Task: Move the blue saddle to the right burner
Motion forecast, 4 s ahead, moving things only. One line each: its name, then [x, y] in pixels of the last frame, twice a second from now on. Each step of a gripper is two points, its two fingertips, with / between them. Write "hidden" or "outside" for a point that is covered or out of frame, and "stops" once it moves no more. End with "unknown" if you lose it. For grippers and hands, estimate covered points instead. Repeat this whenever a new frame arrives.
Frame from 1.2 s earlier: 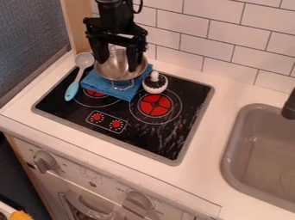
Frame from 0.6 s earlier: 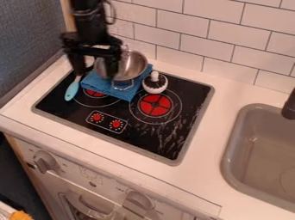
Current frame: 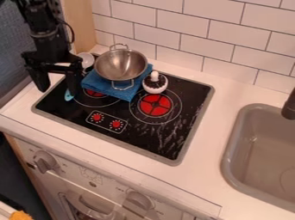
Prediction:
grey spoon with light blue handle: [79, 75] [79, 75] [79, 76] [81, 77] [113, 72] [149, 70] [165, 90] [173, 110] [172, 113]
black robot gripper: [44, 91]/[73, 95] [49, 96]/[77, 101] [61, 96]/[77, 98] [63, 96]/[81, 98] [93, 91]/[112, 95] [127, 89]/[145, 95] [144, 110]/[161, 116] [152, 129]/[169, 134] [147, 106]/[180, 116]

